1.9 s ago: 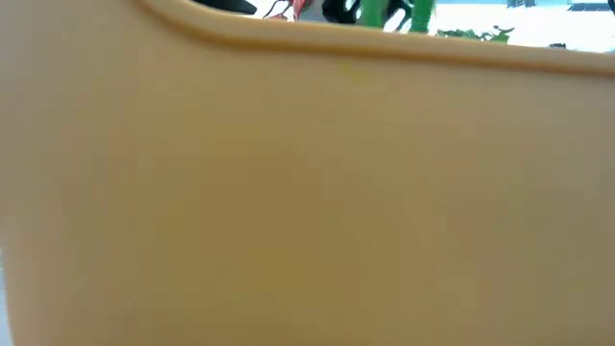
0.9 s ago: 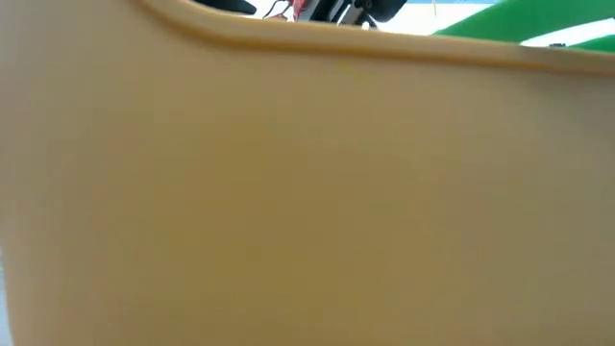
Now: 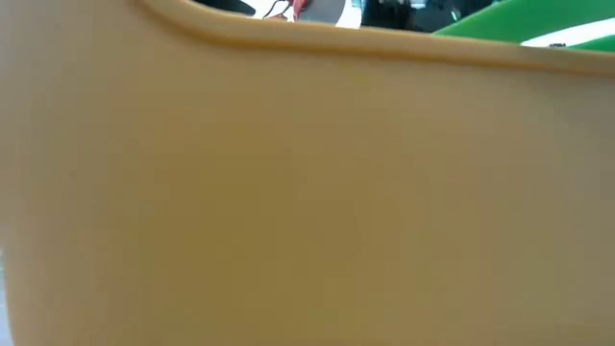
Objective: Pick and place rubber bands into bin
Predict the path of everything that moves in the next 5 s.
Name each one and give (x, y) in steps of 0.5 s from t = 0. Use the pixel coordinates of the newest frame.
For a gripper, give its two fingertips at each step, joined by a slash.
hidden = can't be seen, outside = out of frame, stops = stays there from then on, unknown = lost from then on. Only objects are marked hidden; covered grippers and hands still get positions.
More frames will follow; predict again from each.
right gripper: (380, 82)/(413, 82) (414, 106)/(448, 106) (439, 122)/(473, 122) (427, 105)/(460, 105) (414, 88)/(447, 88) (395, 47)/(418, 47) (397, 17)/(405, 16) outside outside (455, 54)/(486, 62) (425, 29)/(442, 35)

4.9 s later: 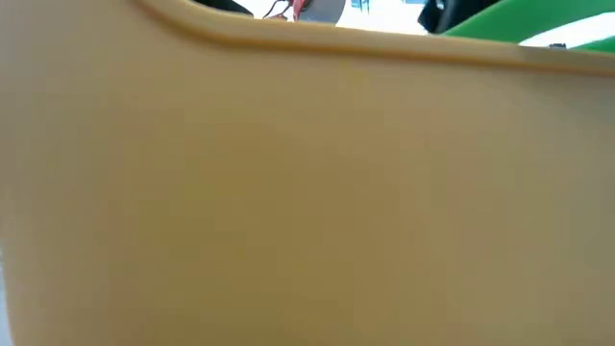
right gripper: (425, 29)/(442, 35) outside (408, 1)/(459, 22) (404, 12)/(448, 27) (405, 22)/(439, 32) (406, 24)/(437, 34) (406, 26)/(414, 6) (405, 24)/(431, 25) (410, 20)/(431, 32) (418, 17)/(422, 33) (425, 32)/(450, 13)

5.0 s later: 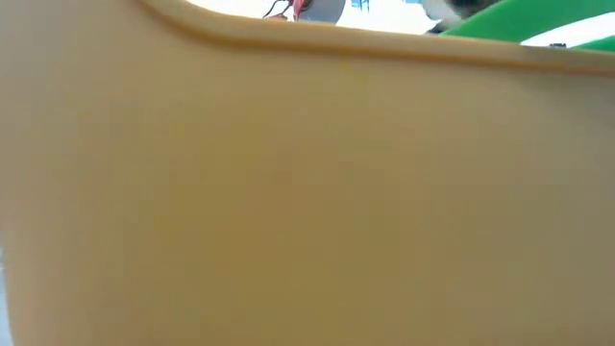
beige plastic bin: (452, 2) (421, 10) (386, 34) (396, 27) stops
left gripper: outside (344, 21)/(328, 26) (332, 29)/(312, 37) (313, 24)/(297, 34) outside outside outside outside outside outside outside
right gripper: (426, 33)/(452, 12) (433, 32)/(460, 26) (452, 29)/(476, 12) (432, 30)/(476, 12) outside outside (478, 10)/(494, 21) (496, 20)/(515, 35) (529, 53)/(553, 62) (525, 61)/(549, 70) (524, 66)/(548, 75)

